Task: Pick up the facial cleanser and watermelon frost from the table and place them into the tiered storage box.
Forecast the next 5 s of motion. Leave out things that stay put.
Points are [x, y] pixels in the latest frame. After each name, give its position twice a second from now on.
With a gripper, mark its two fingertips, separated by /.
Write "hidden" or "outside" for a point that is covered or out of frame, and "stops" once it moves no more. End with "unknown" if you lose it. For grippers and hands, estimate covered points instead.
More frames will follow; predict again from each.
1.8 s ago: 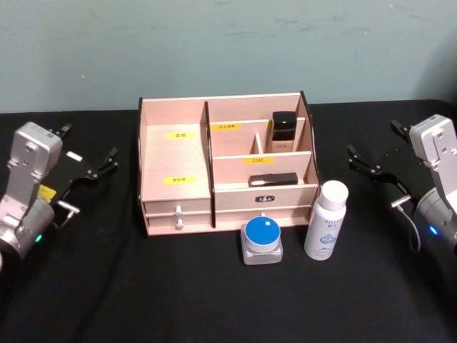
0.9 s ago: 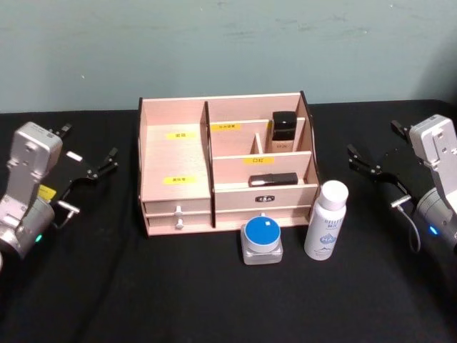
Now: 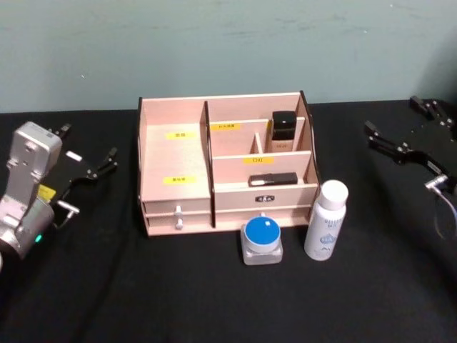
robot's right gripper: [370, 128]/[414, 103] [383, 153]/[426, 121] [369, 208]/[407, 170] [349, 233]/[385, 196] [331, 241]/[364, 207] [321, 235]/[352, 204] [313, 226]/[344, 196] [305, 225]/[336, 196] [300, 223]/[330, 194] [303, 220]/[327, 196] [306, 217]/[325, 200]

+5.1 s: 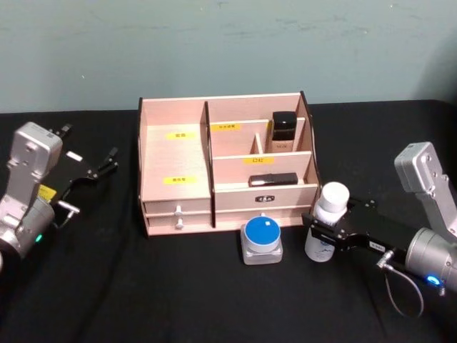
white bottle: [327, 222] [323, 198] [291, 158] [267, 135] [254, 117] [250, 114] [247, 118] [244, 123] [239, 128] [235, 132] [235, 133]
robot's right gripper: [307, 217]/[325, 200] [301, 192]/[320, 172] [269, 155]/[288, 133] [241, 130]/[260, 109] [235, 110]/[254, 91] [229, 106]/[248, 89] [227, 109]/[245, 92] [226, 124]/[244, 108] [227, 134]/[245, 119] [223, 137]/[249, 114] [236, 142]/[267, 106]

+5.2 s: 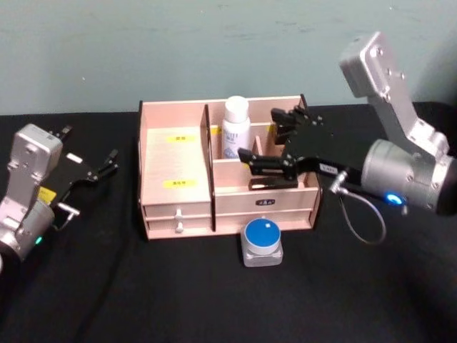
clear jar with blue lid: [262, 242] [262, 242] [262, 242] [262, 242] [262, 242] [262, 242] [262, 242] [262, 242] [259, 242] [244, 241] [230, 230]
robot's right gripper: [245, 153]/[277, 115] [260, 193]/[293, 153] [271, 242]/[304, 204] [266, 262]/[298, 225] [259, 254]/[291, 218] [250, 253]/[282, 219] [250, 252]/[282, 218] [249, 254]/[281, 220] [249, 253]/[279, 221] [235, 246]/[257, 219] [224, 236]/[247, 207]

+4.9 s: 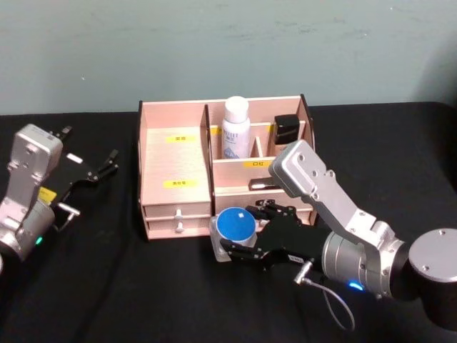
clear jar with blue lid: [233, 235] [214, 210] [191, 187] [180, 170] [184, 162] stops
robot's right gripper: [227, 240]/[250, 211] [208, 215]/[230, 185] [181, 190]/[205, 161] [174, 175]/[198, 149] [176, 167]/[200, 143] [175, 167]/[199, 143] [172, 171]/[203, 140] [172, 160]/[207, 124] [221, 126]/[262, 91] [301, 104]/[348, 82] [322, 102]/[370, 85]

